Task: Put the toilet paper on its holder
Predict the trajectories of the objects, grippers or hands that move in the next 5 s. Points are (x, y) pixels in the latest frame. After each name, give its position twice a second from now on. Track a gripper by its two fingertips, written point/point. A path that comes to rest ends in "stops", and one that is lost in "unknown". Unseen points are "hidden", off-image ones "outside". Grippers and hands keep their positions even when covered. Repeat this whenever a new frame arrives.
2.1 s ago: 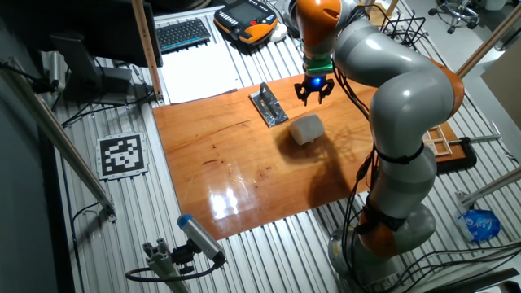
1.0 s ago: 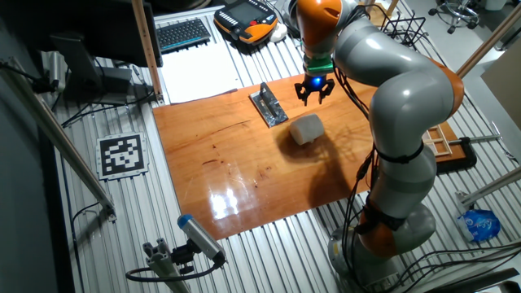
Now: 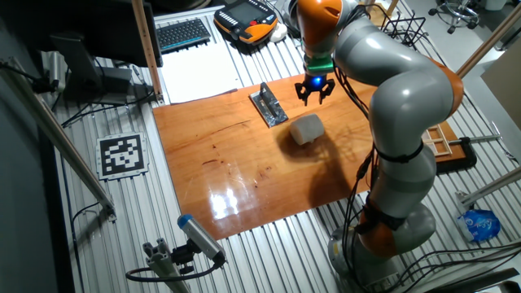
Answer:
gripper: (306, 105)/(318, 104) (305, 105)/(318, 104) (303, 104)/(315, 102) (298, 99)/(318, 99) (297, 98)/(315, 100) (299, 96)/(316, 101) (301, 100)/(316, 107) (301, 100)/(319, 111) (300, 103)/(317, 116) (300, 110)/(316, 124) (300, 114)/(315, 129)

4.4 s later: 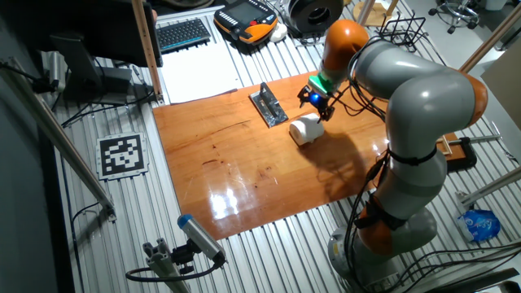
gripper: (300, 107)/(316, 121) (300, 113)/(315, 128) (301, 116)/(314, 132) (299, 118)/(312, 129) (300, 115)/(309, 121) (301, 116)/(311, 122) (301, 115)/(312, 120) (299, 114)/(316, 118) stops

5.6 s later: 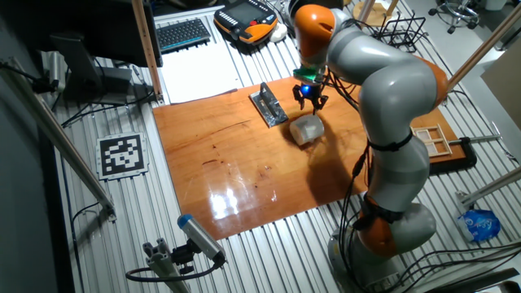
gripper: (301, 110)/(312, 114) (299, 109)/(315, 114) (298, 105)/(316, 114) (298, 105)/(315, 118) (298, 109)/(313, 123) (298, 113)/(312, 128) (299, 117)/(312, 133) (300, 119)/(312, 135) (299, 120)/(310, 137) (299, 122)/(308, 135) (296, 120)/(305, 132)

